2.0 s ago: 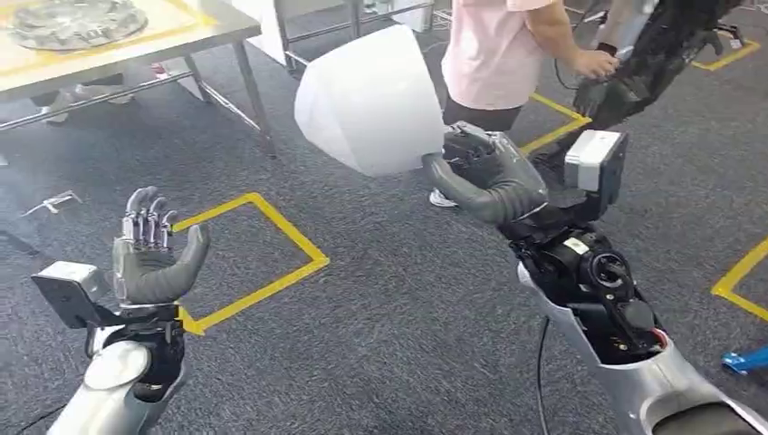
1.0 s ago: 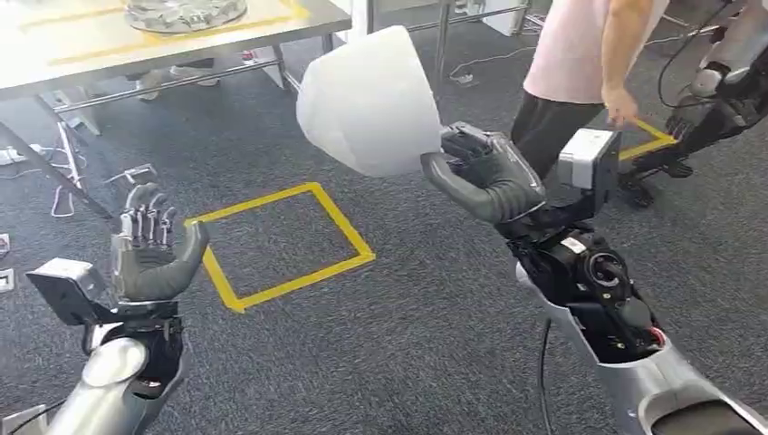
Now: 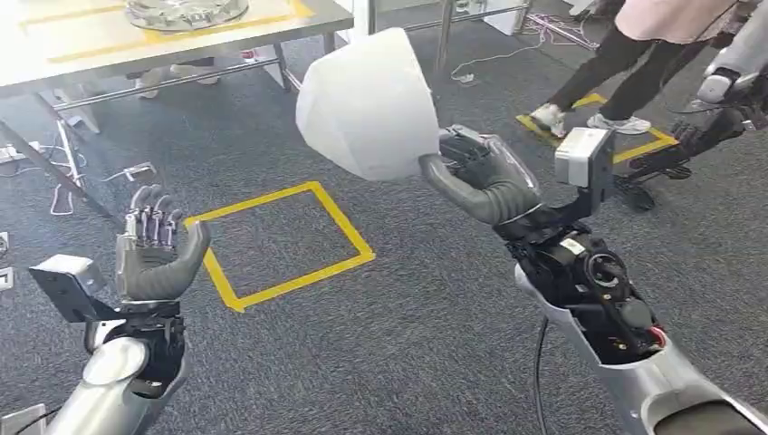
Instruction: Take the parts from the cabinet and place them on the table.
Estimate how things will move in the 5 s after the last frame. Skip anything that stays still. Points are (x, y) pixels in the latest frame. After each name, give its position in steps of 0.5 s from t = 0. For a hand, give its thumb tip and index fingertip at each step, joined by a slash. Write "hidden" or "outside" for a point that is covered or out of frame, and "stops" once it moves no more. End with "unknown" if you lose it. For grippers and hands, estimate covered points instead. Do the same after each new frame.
white plastic cover: (368, 106) (365, 108) (360, 111) (373, 117) (365, 120) (356, 124) (344, 118) (350, 115) (356, 113) (364, 112) (354, 108)
left robot hand: (200, 224)/(156, 187) (199, 224)/(156, 187) (197, 225)/(154, 189) (208, 222)/(164, 187) (202, 222)/(160, 186) (197, 221)/(155, 185) (184, 226)/(142, 190) (191, 224)/(149, 187) (199, 222)/(157, 185) (208, 219)/(167, 182) (209, 218)/(167, 179)
right robot hand: (424, 160)/(420, 142) (421, 161)/(416, 143) (416, 163)/(413, 144) (428, 169)/(425, 149) (424, 170)/(419, 149) (419, 171)/(414, 149) (404, 168)/(402, 144) (408, 168)/(406, 144) (412, 168)/(410, 144) (421, 166)/(418, 144) (411, 165)/(409, 142)

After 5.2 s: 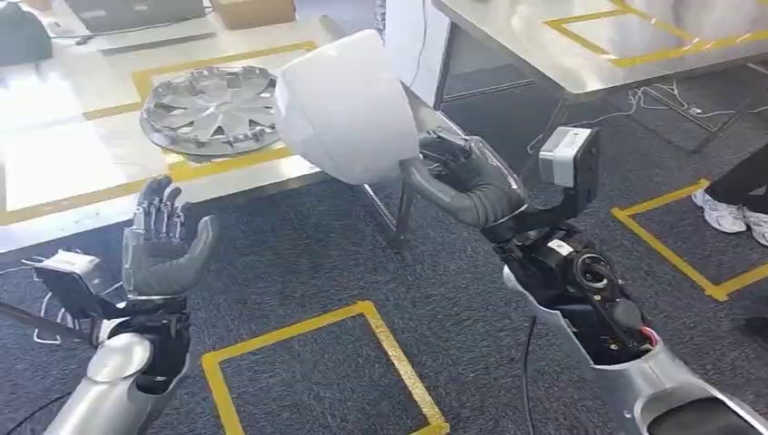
white plastic cover: (348, 108) (342, 115) (341, 120) (341, 118) (345, 118) (336, 120) (336, 122) (344, 122) (331, 123) (339, 123) (313, 121)
left robot hand: (210, 217)/(167, 178) (211, 221)/(167, 183) (217, 220)/(174, 183) (214, 221)/(171, 183) (221, 219)/(178, 181) (217, 219)/(172, 181) (216, 219)/(172, 179) (223, 218)/(180, 178) (214, 220)/(171, 180) (229, 213)/(187, 171) (223, 211)/(180, 169)
right robot hand: (406, 165)/(403, 142) (403, 169)/(399, 146) (403, 173)/(399, 149) (401, 173)/(397, 147) (405, 174)/(400, 149) (396, 175)/(392, 150) (397, 176)/(392, 150) (403, 174)/(399, 149) (391, 174)/(387, 150) (398, 171)/(394, 148) (371, 163)/(367, 142)

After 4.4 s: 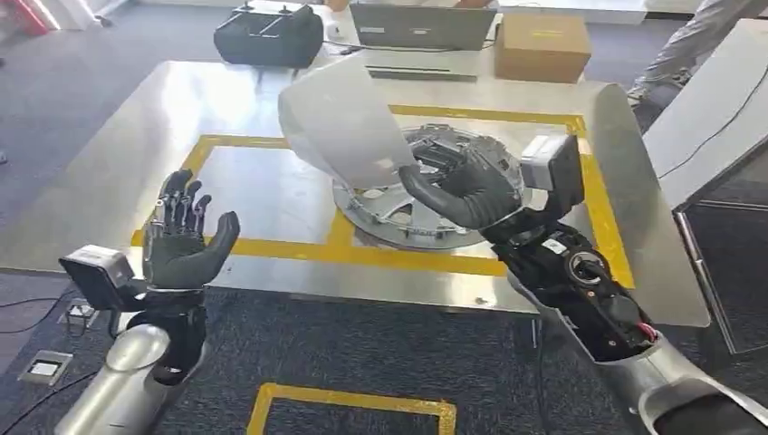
white plastic cover: (344, 124) (318, 122) (292, 119) (272, 118) (276, 120) (284, 136) (293, 152) (308, 166) (326, 177) (345, 188) (351, 192)
left robot hand: (230, 214)/(188, 172) (224, 212)/(181, 170) (218, 210)/(174, 168) (214, 207)/(169, 165) (217, 205)/(173, 164) (220, 205)/(178, 165) (227, 205)/(186, 164) (236, 205)/(197, 163) (248, 206)/(211, 163) (260, 207)/(225, 164) (265, 208)/(230, 165)
right robot hand: (403, 173)/(400, 149) (377, 165)/(372, 143) (350, 157)/(345, 138) (327, 149)/(321, 132) (322, 145)/(316, 130) (321, 156)/(318, 139) (320, 166)/(321, 146) (323, 170)/(328, 144) (326, 168)/(333, 131) (329, 167)/(338, 118) (329, 166)/(340, 111)

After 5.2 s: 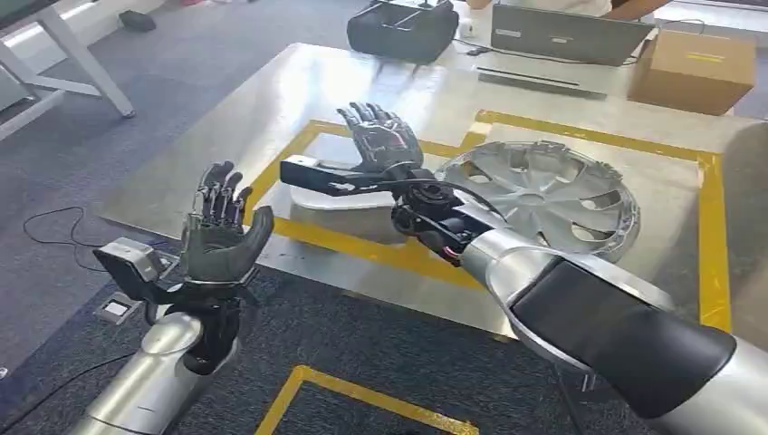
white plastic cover: (350, 191) (354, 196) (366, 183) (371, 184) (373, 184) (380, 190) (400, 196) (455, 210) (531, 233) (622, 269) (711, 319)
left robot hand: (265, 208)/(229, 165) (247, 210)/(224, 171) (190, 207)/(193, 177) (154, 212)/(172, 184) (138, 213)/(164, 185) (144, 213)/(169, 184) (138, 218)/(162, 187) (131, 220)/(156, 189) (131, 219)/(155, 188) (138, 216)/(163, 184) (143, 213)/(169, 181)
right robot hand: (329, 166)/(340, 109) (338, 147)/(337, 103) (350, 130)/(337, 97) (410, 148)/(374, 127) (445, 159)/(395, 139) (456, 166)/(403, 141) (450, 168)/(396, 143) (444, 169)/(390, 143) (445, 169)/(391, 143) (454, 169)/(398, 143) (463, 168)/(404, 141)

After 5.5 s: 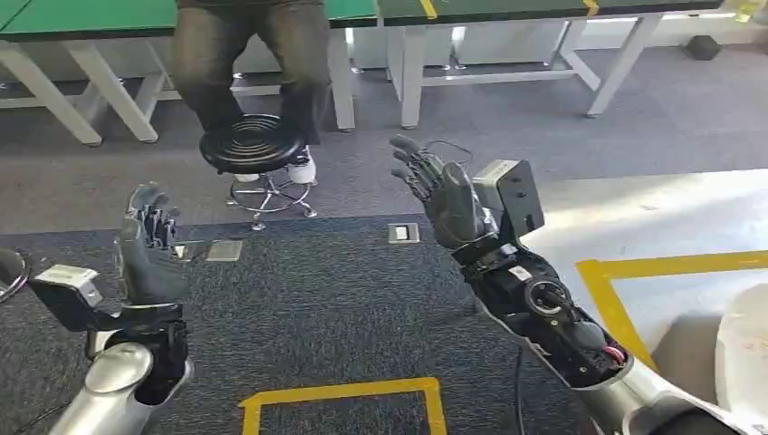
left robot hand: (130, 217)/(155, 185) (155, 213)/(181, 183) (131, 216)/(156, 186) (128, 216)/(153, 186) (127, 216)/(152, 185) (130, 217)/(155, 185) (134, 217)/(159, 185) (135, 217)/(160, 185) (132, 217)/(158, 185) stops
right robot hand: (451, 166)/(392, 141) (473, 168)/(414, 141) (454, 168)/(395, 141) (452, 167)/(392, 140) (451, 166)/(391, 139) (454, 166)/(393, 140) (457, 166)/(396, 140) (458, 166)/(396, 140) (456, 165)/(394, 139) stops

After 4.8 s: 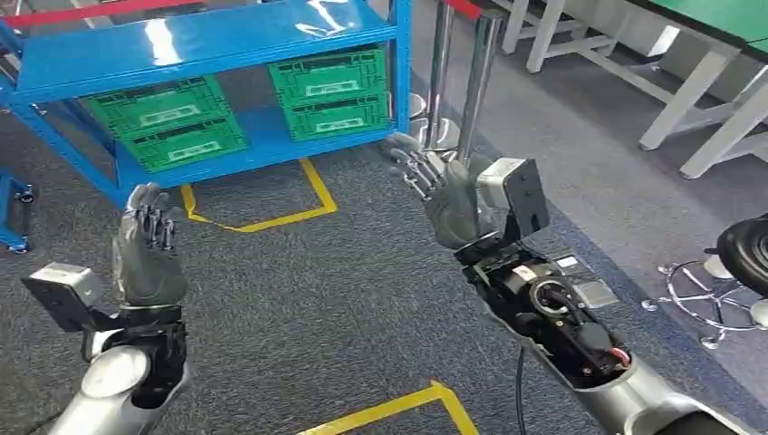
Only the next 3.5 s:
right robot hand: (452, 163)/(391, 137) (449, 168)/(389, 143) (446, 172)/(388, 150) (446, 173)/(390, 152) (458, 168)/(396, 144) (456, 168)/(396, 143) (459, 168)/(400, 144) (462, 171)/(403, 147)

